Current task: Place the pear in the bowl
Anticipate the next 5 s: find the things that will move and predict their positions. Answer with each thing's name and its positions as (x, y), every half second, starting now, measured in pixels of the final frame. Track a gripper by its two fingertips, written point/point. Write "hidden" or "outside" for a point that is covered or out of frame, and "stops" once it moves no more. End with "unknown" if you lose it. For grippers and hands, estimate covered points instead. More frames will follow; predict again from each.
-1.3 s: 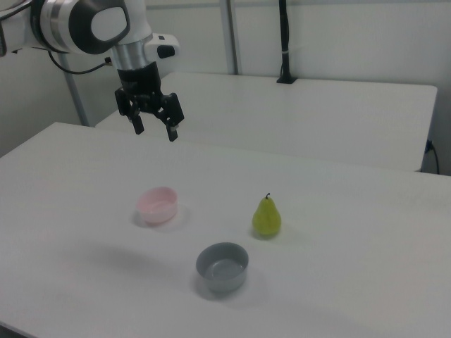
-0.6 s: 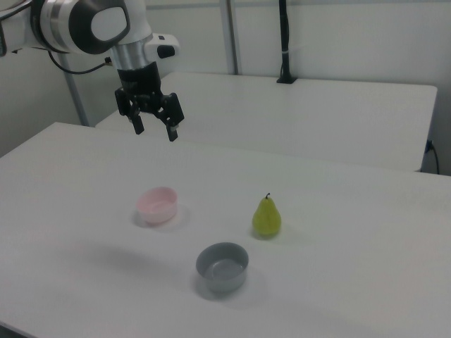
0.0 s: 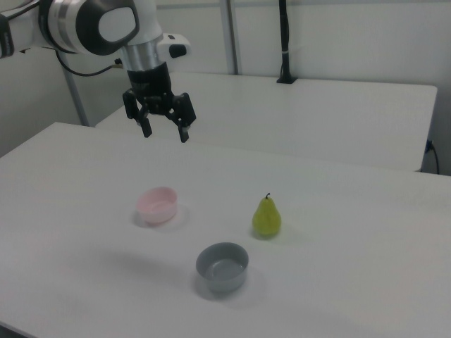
green pear: (266, 218) (266, 218) (266, 218) (266, 218) (258, 212) (239, 199) (220, 187) (186, 173) (162, 172) (162, 186) (161, 197)
gripper: (184, 140)/(150, 135) (217, 154)/(180, 153) (258, 173)/(224, 174) (276, 192)/(243, 194) (281, 207)/(251, 208) (276, 208)/(259, 209) (256, 190)/(238, 190) (190, 161)/(173, 161) (167, 163)/(151, 160) (165, 179)/(151, 176) (169, 191)/(155, 188)

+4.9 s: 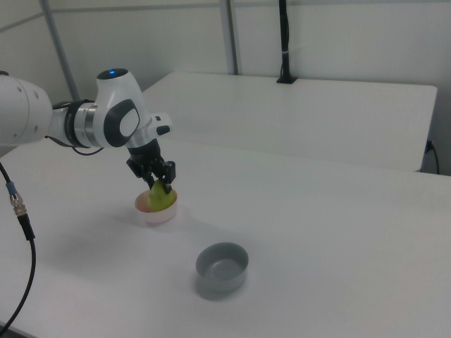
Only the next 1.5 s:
gripper: (169, 190)/(155, 188) (175, 187)/(150, 182) (170, 166)/(144, 162) (158, 148)/(132, 143)

